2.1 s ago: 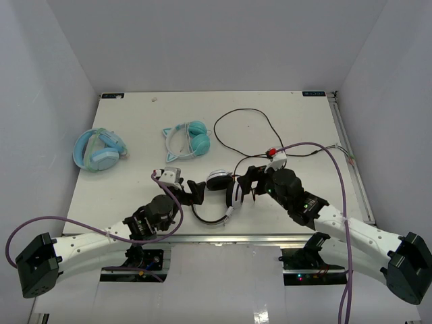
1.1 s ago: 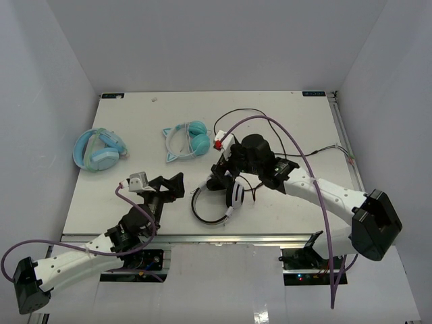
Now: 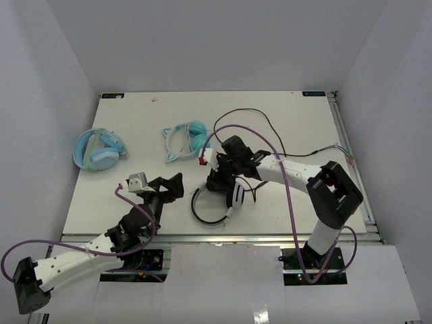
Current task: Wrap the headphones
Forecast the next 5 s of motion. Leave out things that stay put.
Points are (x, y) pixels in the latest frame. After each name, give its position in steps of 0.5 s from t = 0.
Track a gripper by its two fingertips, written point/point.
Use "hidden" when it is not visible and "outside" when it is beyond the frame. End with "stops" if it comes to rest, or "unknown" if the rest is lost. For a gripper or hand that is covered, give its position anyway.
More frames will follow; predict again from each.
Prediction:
black and white wired headphones: (219, 195) (218, 194) (225, 175) (236, 181) (236, 180) (236, 180) (232, 180) (215, 172) (200, 157) (199, 159) (200, 161)
robot's left gripper: (161, 177)/(180, 173) (163, 177)/(182, 174) (179, 173)/(199, 174) (200, 155)/(219, 160) (200, 166)/(216, 172) (207, 168)/(214, 171) (207, 169)/(207, 169) (183, 161)/(183, 161) (158, 150)/(158, 150) (164, 150)/(164, 150) (167, 150)/(167, 150)
robot's right gripper: (215, 188)/(218, 173) (220, 181)/(224, 172) (237, 165)/(246, 158) (250, 173)/(260, 168) (251, 172)/(261, 167) (250, 173)/(260, 168) (248, 175)/(258, 169) (240, 157)/(260, 144) (241, 182)/(254, 163) (227, 196)/(233, 175) (222, 198)/(226, 180)

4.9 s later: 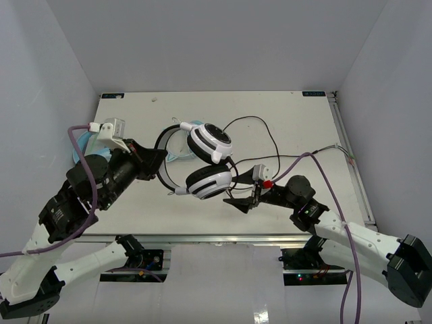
black and white wired headphones: (200, 161) (200, 164) (203, 168) (215, 204) (222, 210) (220, 186) (218, 179) (217, 177) (216, 181) (218, 188) (222, 196)
robot's left gripper: (167, 150)/(167, 150) (170, 152)/(170, 152) (175, 153)/(175, 153) (200, 183)/(200, 183) (203, 187)/(203, 187) (192, 171)/(192, 171) (186, 164)/(186, 164) (182, 165)/(182, 165) (184, 167)/(184, 167) (188, 169)/(188, 169) (198, 176)/(198, 176)
robot's right gripper: (223, 199)/(227, 180) (218, 200)/(221, 185) (217, 203)/(218, 195) (214, 173)/(214, 173) (224, 140)/(224, 140) (229, 161)/(229, 161) (228, 176)/(228, 176) (232, 165)/(232, 165) (241, 140)/(241, 140) (251, 133)/(251, 133) (251, 133)/(251, 133)

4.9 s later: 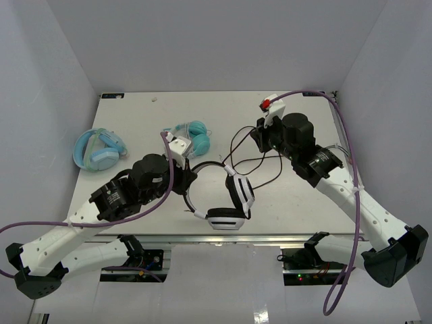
black and white wired headphones: (222, 196) (222, 195) (218, 192) (219, 195) (229, 201) (231, 216) (231, 217) (228, 209) (223, 192) (216, 175) (209, 163)
robot's left gripper: (197, 175)/(197, 175) (196, 176)/(196, 176) (188, 171)/(188, 171) (190, 174)/(190, 174) (205, 182)/(205, 182) (212, 182)/(212, 182) (216, 179)/(216, 179) (211, 181)/(211, 181) (196, 174)/(196, 174) (184, 164)/(184, 164) (181, 158)/(181, 158)
robot's right gripper: (251, 133)/(251, 133) (246, 136)/(246, 136) (245, 138)/(245, 138) (242, 140)/(242, 140) (248, 118)/(248, 118) (247, 137)/(247, 137) (251, 139)/(251, 139) (248, 125)/(248, 125) (249, 133)/(249, 133) (234, 161)/(234, 161) (221, 185)/(221, 185)

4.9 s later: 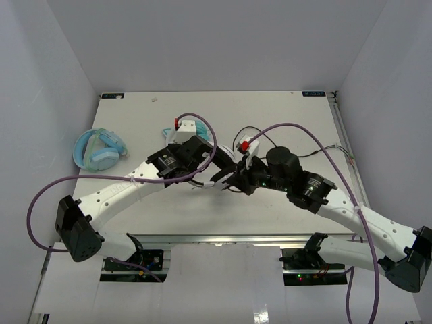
black and white wired headphones: (209, 164) (209, 160) (205, 152) (204, 147) (201, 150) (202, 162) (210, 179) (215, 186) (216, 180) (213, 171) (209, 164)
robot's left gripper: (181, 159)/(181, 159) (182, 155)/(182, 155) (174, 153)/(174, 153) (168, 149)/(168, 149) (167, 151)/(167, 151) (165, 155)/(165, 155) (187, 169)/(187, 169) (187, 167)/(187, 167) (184, 164)/(184, 164) (183, 154)/(183, 154) (173, 154)/(173, 154)
robot's right gripper: (226, 180)/(226, 180) (210, 193)/(210, 193) (205, 200)/(205, 200) (203, 203)/(204, 202) (200, 202)/(203, 198) (195, 198)/(197, 195) (217, 159)/(217, 159) (236, 134)/(236, 134) (239, 137)/(239, 137) (232, 154)/(232, 154) (218, 167)/(219, 167)

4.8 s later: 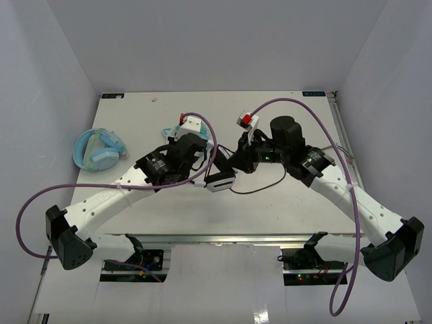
black and white wired headphones: (211, 167) (207, 161) (204, 153) (201, 144) (196, 151) (196, 171) (204, 193) (205, 210) (200, 219) (205, 209) (211, 192)
robot's left gripper: (177, 152)/(177, 152) (173, 156)/(173, 156) (170, 148)/(170, 148) (164, 145)/(164, 145) (159, 150)/(159, 150) (163, 158)/(163, 158) (186, 172)/(186, 172) (186, 176)/(186, 176) (182, 184)/(182, 184) (189, 178)/(189, 178) (188, 171)/(188, 171)
robot's right gripper: (225, 163)/(225, 163) (204, 179)/(204, 179) (204, 203)/(205, 202) (205, 207)/(205, 206) (202, 204)/(203, 203) (213, 191)/(213, 191) (220, 193)/(220, 193) (225, 209)/(225, 209) (228, 209)/(228, 209) (242, 157)/(242, 157) (242, 139)/(242, 139)

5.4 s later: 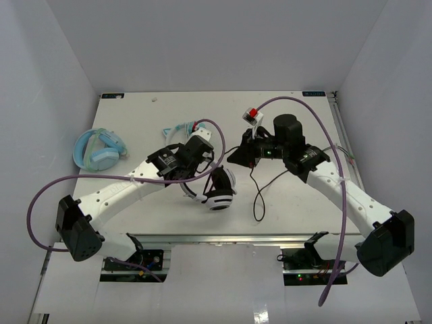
black and white wired headphones: (211, 184) (207, 167) (206, 154) (202, 146) (194, 143) (196, 138) (188, 144) (209, 190) (210, 207) (209, 186) (211, 173)
robot's left gripper: (184, 166)/(184, 166) (177, 159)/(177, 159) (172, 154)/(172, 154) (165, 148)/(165, 148) (156, 149)/(156, 149) (162, 144)/(162, 144) (154, 148)/(154, 148) (181, 170)/(181, 170) (189, 182)/(189, 182) (180, 170)/(180, 170) (183, 159)/(183, 159)
robot's right gripper: (227, 159)/(227, 159) (213, 183)/(213, 183) (210, 207)/(210, 207) (210, 207)/(210, 207) (206, 209)/(206, 209) (205, 210)/(205, 210) (216, 195)/(216, 195) (223, 183)/(223, 183) (246, 149)/(246, 149) (242, 149)/(242, 149) (225, 168)/(225, 168)

